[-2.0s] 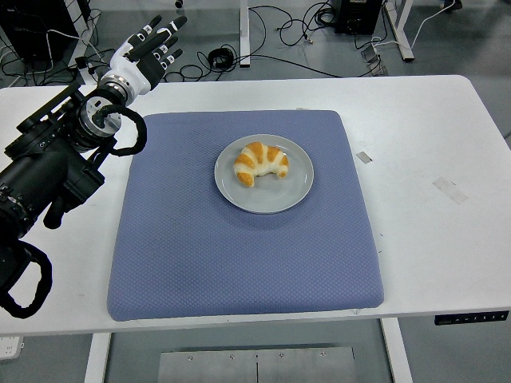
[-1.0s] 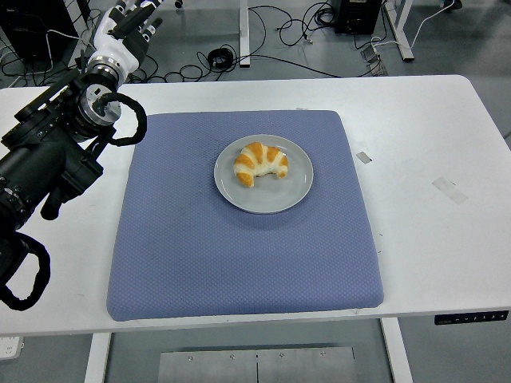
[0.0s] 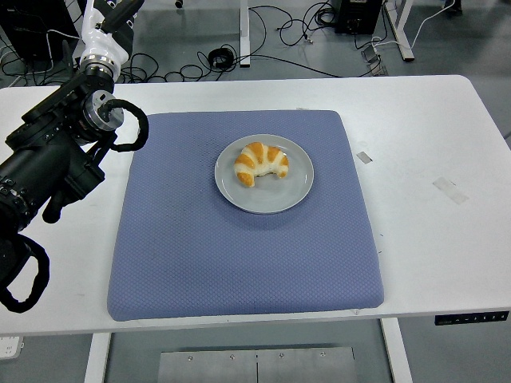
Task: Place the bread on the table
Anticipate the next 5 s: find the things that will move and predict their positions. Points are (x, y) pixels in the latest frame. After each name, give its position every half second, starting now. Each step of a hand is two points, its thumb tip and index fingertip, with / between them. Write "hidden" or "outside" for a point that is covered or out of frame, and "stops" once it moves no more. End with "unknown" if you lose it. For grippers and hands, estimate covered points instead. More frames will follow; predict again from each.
black and white robot hand: (144, 0)/(110, 0) (182, 3)/(145, 0) (213, 50)/(184, 22) (228, 91)/(214, 40) (232, 111)/(234, 53) (244, 135)/(257, 85) (266, 154)/(278, 106) (266, 164)/(277, 120) (265, 164)/(276, 129) (266, 165)/(276, 133) (266, 166)/(276, 133)

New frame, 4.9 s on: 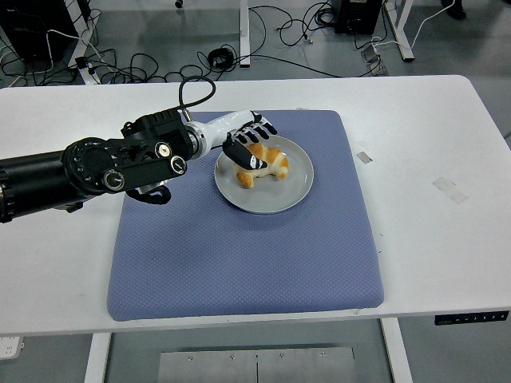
golden croissant: (261, 164) (261, 164) (261, 165) (254, 177) (252, 180) (252, 180) (252, 180) (252, 180) (250, 183) (245, 178) (225, 149)
black and white robot hand: (266, 166)/(276, 133) (265, 165)/(275, 132) (267, 170)/(277, 136) (258, 164)/(270, 149) (259, 144)/(268, 124) (261, 163)/(275, 117) (255, 181)/(273, 132) (250, 187)/(268, 150) (247, 184)/(261, 162) (244, 175)/(253, 161) (223, 146)/(230, 134)

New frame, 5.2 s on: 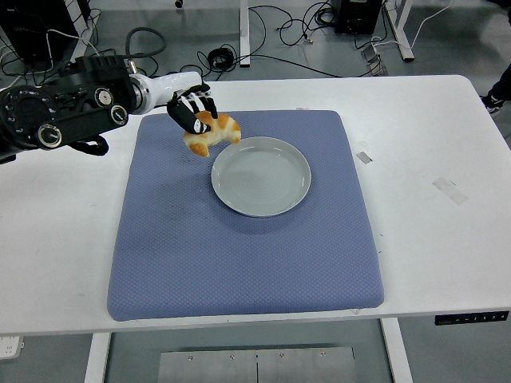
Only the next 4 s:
golden croissant: (212, 132) (187, 132) (172, 135) (183, 138) (185, 142) stops
black and white robot hand: (209, 129)/(216, 117) (184, 129)/(190, 117) (169, 131)/(173, 119) (180, 134)/(184, 122) (184, 139)/(188, 122) (196, 138)/(199, 100) (223, 111)/(215, 60) (217, 62)/(196, 27) (196, 35)/(172, 16)

